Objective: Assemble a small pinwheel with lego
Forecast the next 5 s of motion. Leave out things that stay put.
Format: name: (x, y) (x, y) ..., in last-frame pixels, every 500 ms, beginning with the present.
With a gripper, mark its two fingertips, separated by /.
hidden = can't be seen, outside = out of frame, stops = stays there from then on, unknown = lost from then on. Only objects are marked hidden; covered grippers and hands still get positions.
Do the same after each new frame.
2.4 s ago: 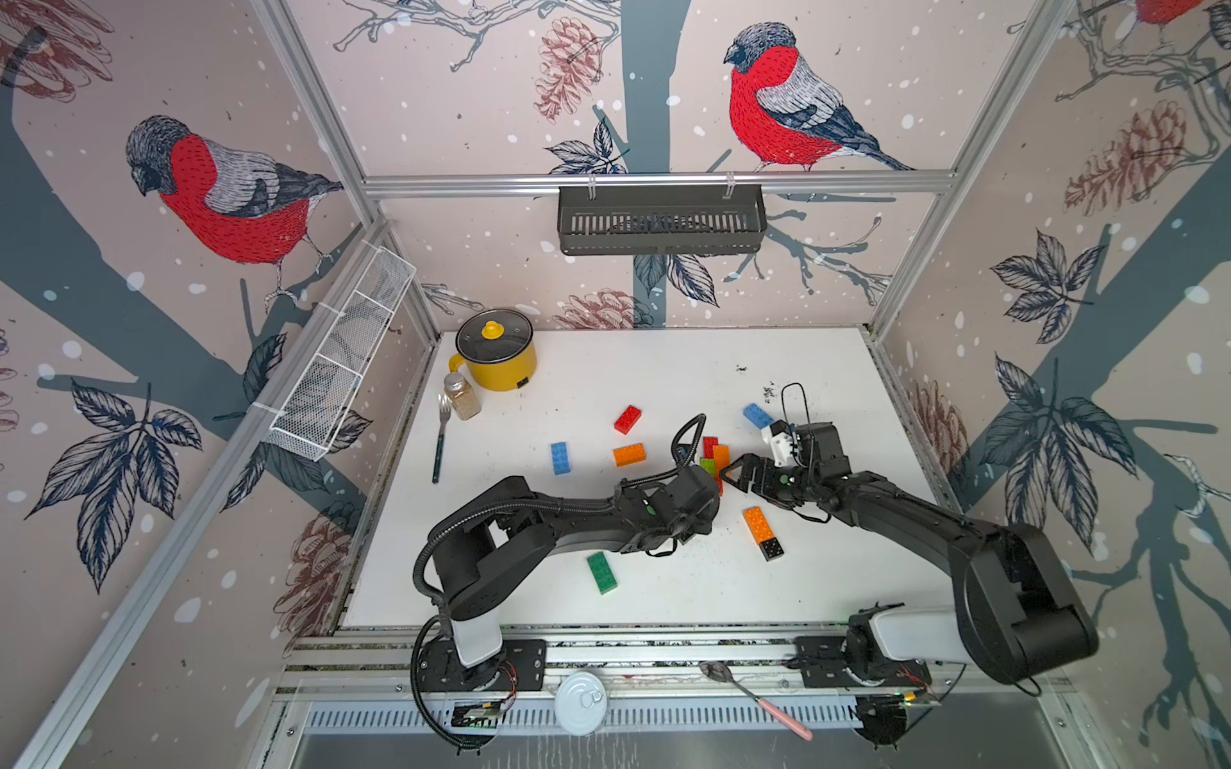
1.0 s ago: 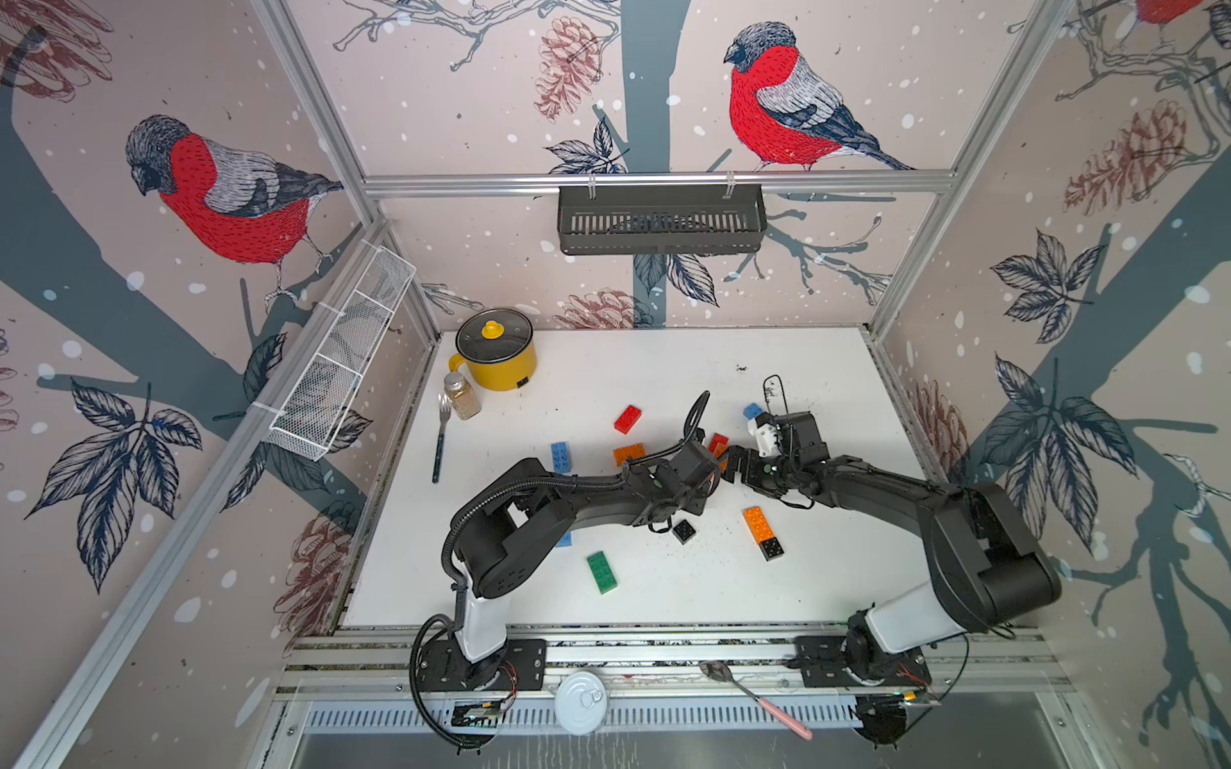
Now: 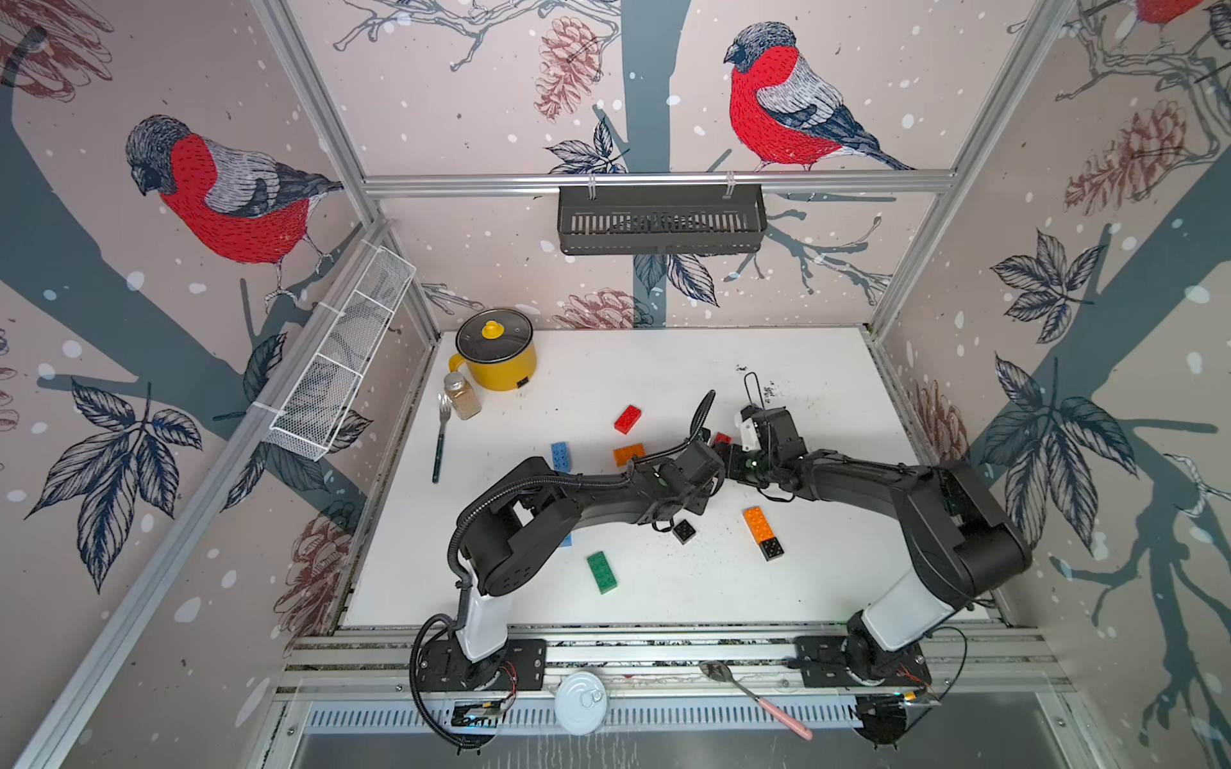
robot's left gripper: (685, 479)/(700, 485) (687, 477)/(702, 484) (691, 476)/(705, 483) (682, 464)/(704, 473) (679, 454)/(709, 468) (649, 449)/(694, 466) (612, 470)/(653, 477) (656, 516)/(696, 531) (690, 530)/(729, 549) (716, 537)/(744, 557) (730, 531)/(749, 543)
robot's right gripper: (702, 463)/(733, 471) (706, 464)/(734, 473) (711, 462)/(738, 472) (713, 465)/(745, 478) (716, 453)/(748, 468) (722, 468)/(754, 481) (732, 486)/(766, 501) (731, 512)/(767, 529) (726, 498)/(760, 519) (766, 462)/(796, 487) (767, 464)/(795, 489)

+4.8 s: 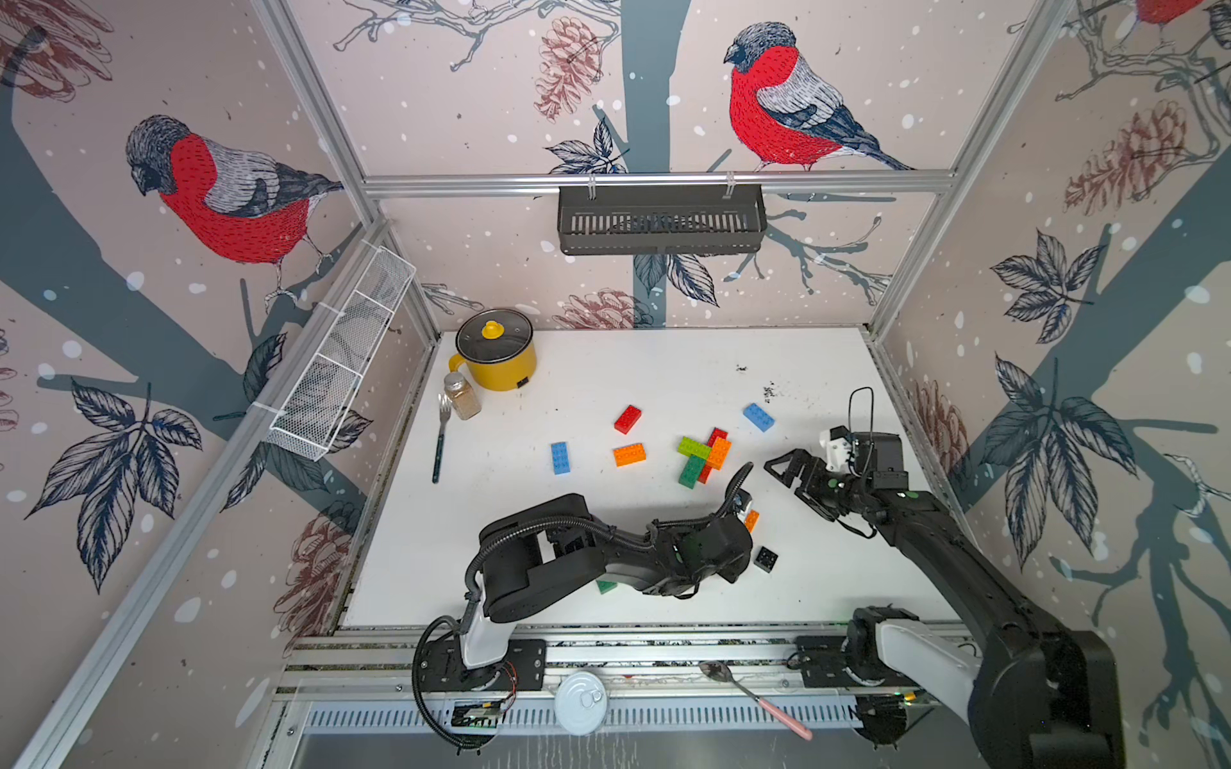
orange lego brick: (748, 523) (748, 525) (756, 525) (739, 517) (689, 506) (639, 494) (627, 494) (631, 490) (654, 478) (667, 471) hidden
robot's left gripper: (726, 532)/(749, 547) (732, 534)/(747, 545) (739, 534)/(753, 545) (720, 526)/(735, 536) (641, 512)/(658, 517) (626, 508)/(643, 511) (616, 508)/(632, 511) (619, 504)/(635, 506) (651, 493)/(667, 496) (659, 478)/(674, 481) (667, 464)/(682, 469)
robot's right gripper: (767, 465)/(795, 490) (767, 464)/(795, 489) (767, 467)/(795, 491) (753, 468)/(782, 489) (727, 490)/(742, 496) (701, 479)/(707, 480) (670, 471)/(677, 473) (656, 434)/(675, 439) (702, 433)/(732, 446) (694, 443)/(722, 456) (692, 441)/(723, 450)

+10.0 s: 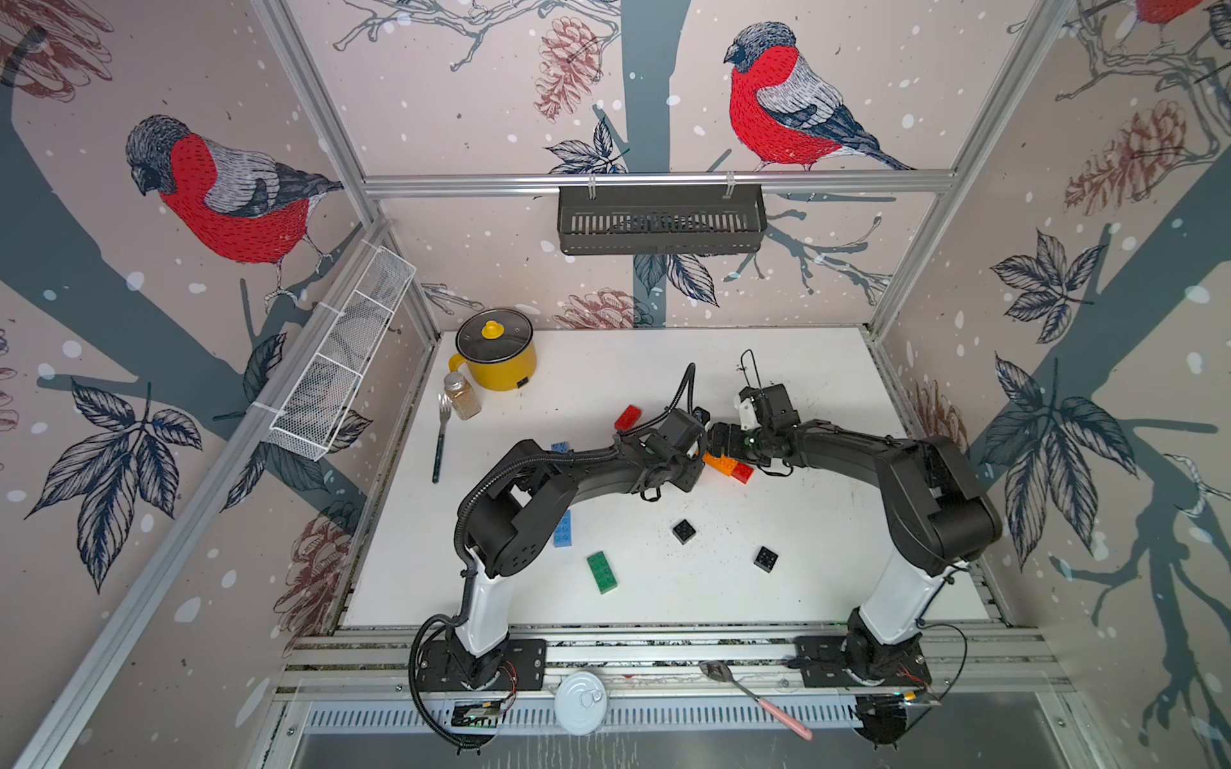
robot's left gripper: (683, 459)/(696, 468) (684, 458)/(697, 466) (684, 458)/(697, 466) (676, 453)/(699, 467) (656, 444)/(697, 464) (648, 456)/(688, 477) (658, 493)/(689, 520) (670, 510)/(699, 541) (668, 507)/(698, 538) (668, 505)/(698, 536) (658, 495)/(691, 525)
robot's right gripper: (705, 447)/(739, 455) (708, 448)/(741, 456) (708, 448)/(742, 456) (711, 446)/(746, 455) (714, 435)/(752, 447) (746, 486)/(783, 503) (745, 535)/(780, 558) (751, 541)/(780, 560) (754, 548)/(777, 563) (756, 552)/(772, 561) (735, 489)/(750, 491)

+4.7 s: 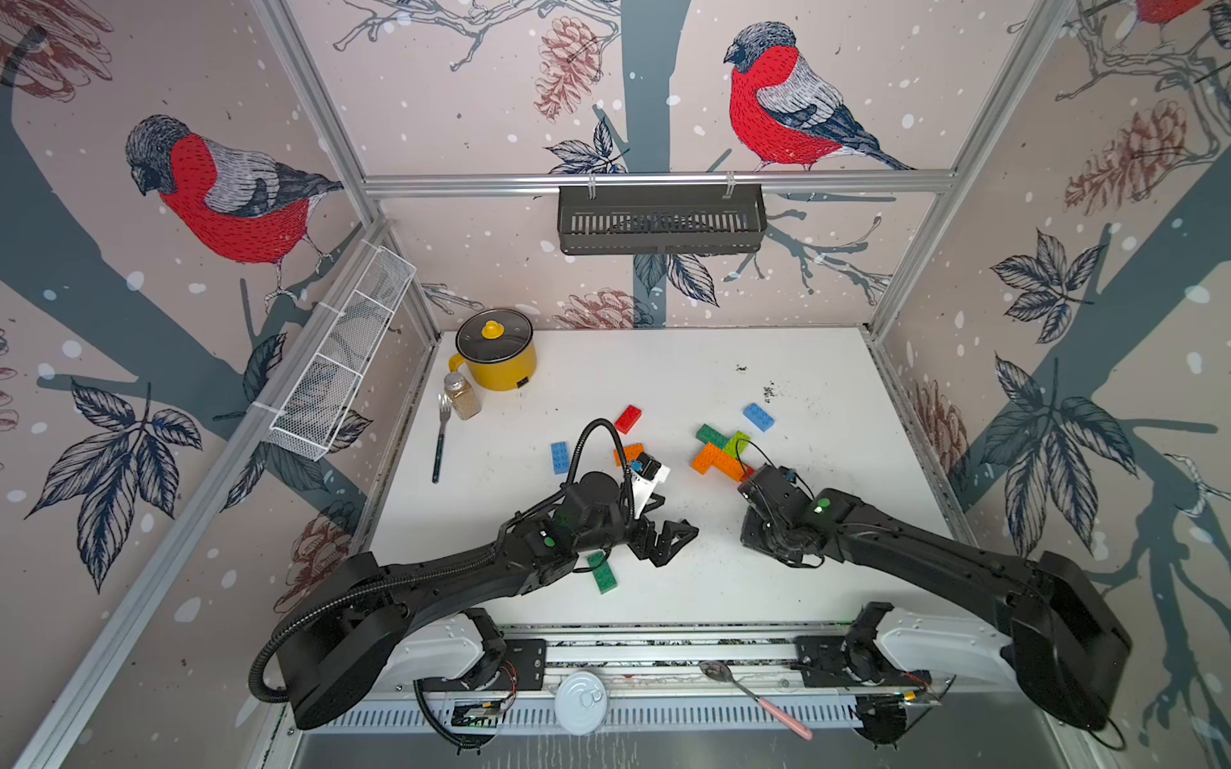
robot's right gripper: (746, 533)/(761, 539) (739, 461)/(754, 459) (719, 440)/(731, 433) (718, 450)/(728, 441) (716, 450)/(726, 442) (715, 450)/(725, 442) (715, 452)/(725, 445) (704, 448)/(715, 442) stops

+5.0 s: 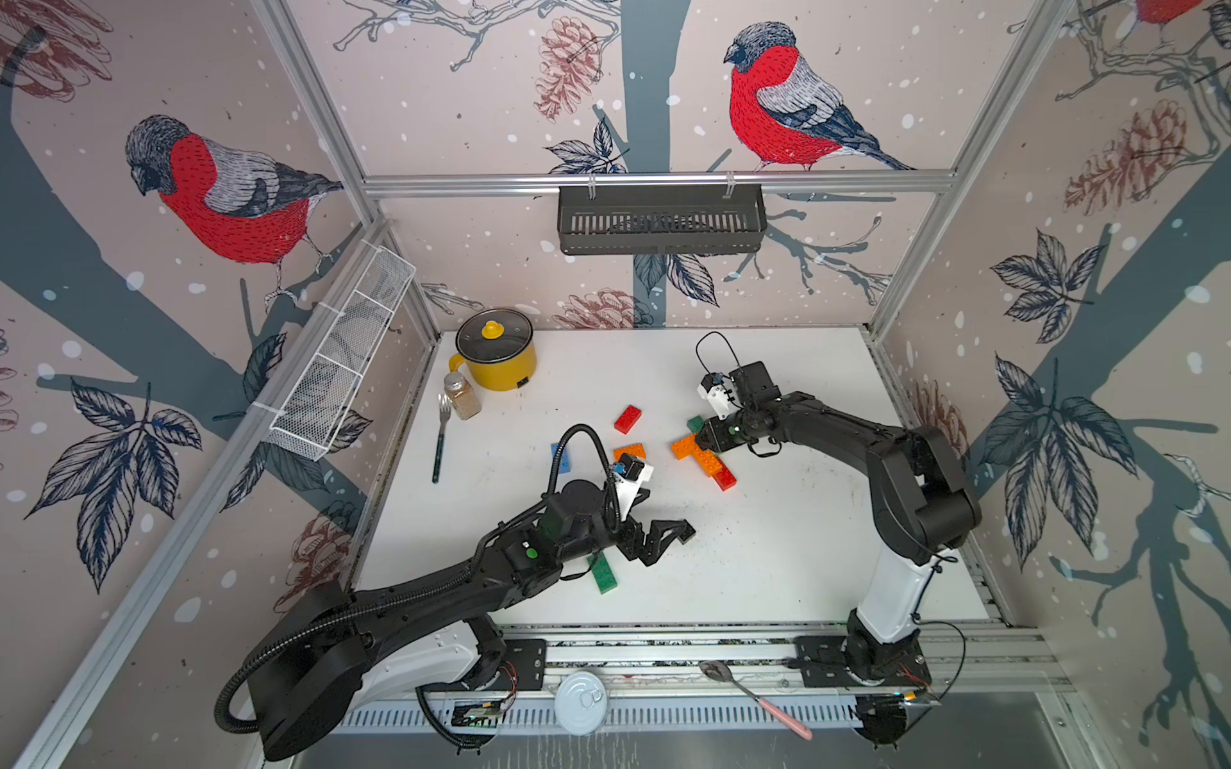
multicolored lego pinwheel: (706, 450) (722, 467) (727, 473) (727, 473) (727, 473) (727, 473) (727, 473) (727, 473) (726, 472) (726, 470) (740, 453)
orange lego brick: (685, 446) (701, 458) (706, 461) (706, 461) (706, 461) (706, 461) (706, 461) (706, 461) (705, 460) (704, 458) (719, 441)
robot's left gripper: (650, 493)/(684, 525) (643, 490)/(678, 521) (643, 490)/(678, 521) (643, 490)/(678, 521) (638, 487)/(675, 517) (613, 480)/(652, 502) (653, 486)/(687, 512) (660, 499)/(691, 527) stops
robot's right gripper: (699, 449)/(709, 445) (713, 459)/(726, 456) (719, 462)/(732, 459) (716, 457)/(733, 453) (705, 421)/(749, 411) (752, 400)/(794, 408) (722, 463)/(755, 465) (716, 460)/(743, 459) (717, 460)/(738, 458) stops

